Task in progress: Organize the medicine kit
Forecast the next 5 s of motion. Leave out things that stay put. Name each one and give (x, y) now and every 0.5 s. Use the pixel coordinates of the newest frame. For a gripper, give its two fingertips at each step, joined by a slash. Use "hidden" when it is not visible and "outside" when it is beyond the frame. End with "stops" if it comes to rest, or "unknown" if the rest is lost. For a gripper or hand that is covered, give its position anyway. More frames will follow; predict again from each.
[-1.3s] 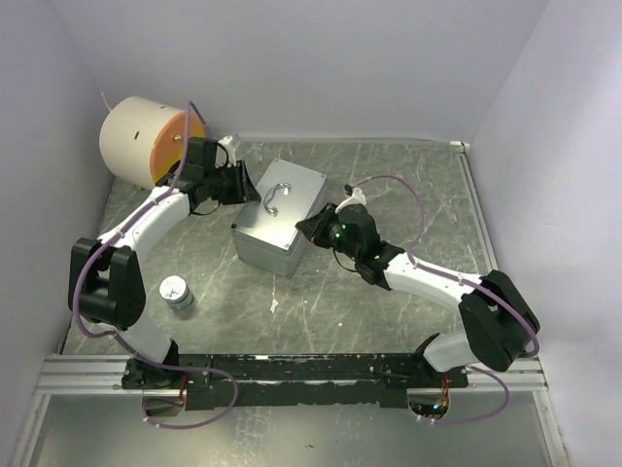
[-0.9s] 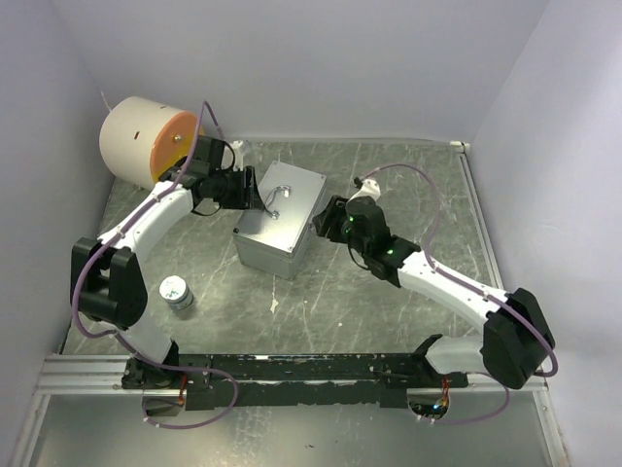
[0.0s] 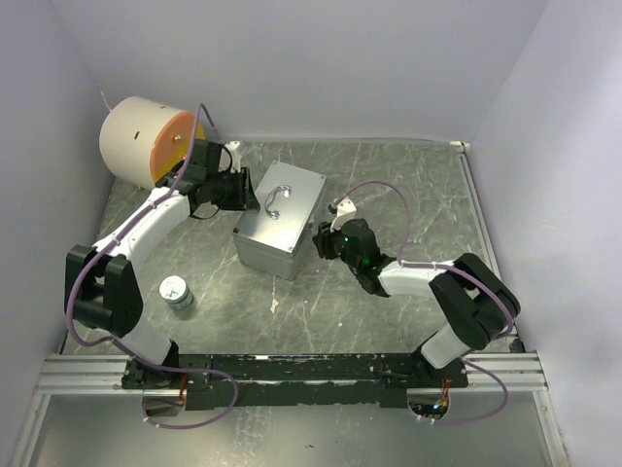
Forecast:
robot's right gripper: (314, 237)/(323, 234) (310, 237)/(321, 232) (310, 234)/(321, 229) (314, 227)/(325, 224) (325, 221)/(334, 219) (320, 220)/(329, 217) (314, 217)/(323, 214) (316, 206)/(326, 204) (331, 217)/(342, 218) (317, 227)/(324, 228) (320, 225)/(326, 226)

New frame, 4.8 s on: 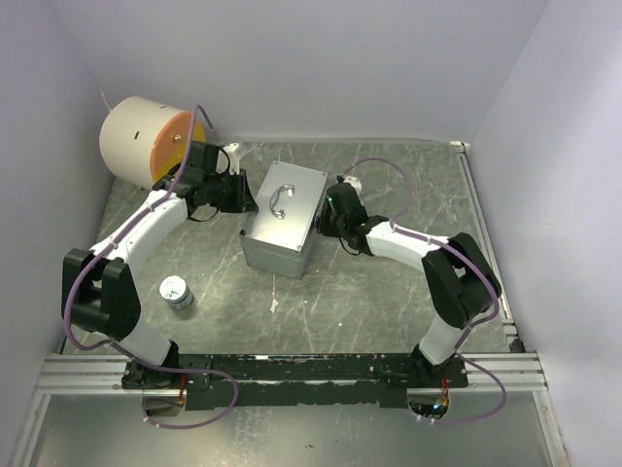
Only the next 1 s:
robot's left gripper: (254, 210)/(259, 211) (243, 215)/(257, 214) (172, 194)/(206, 193)
robot's right gripper: (316, 225)/(321, 225) (344, 218)/(355, 222) (384, 209)/(418, 224)

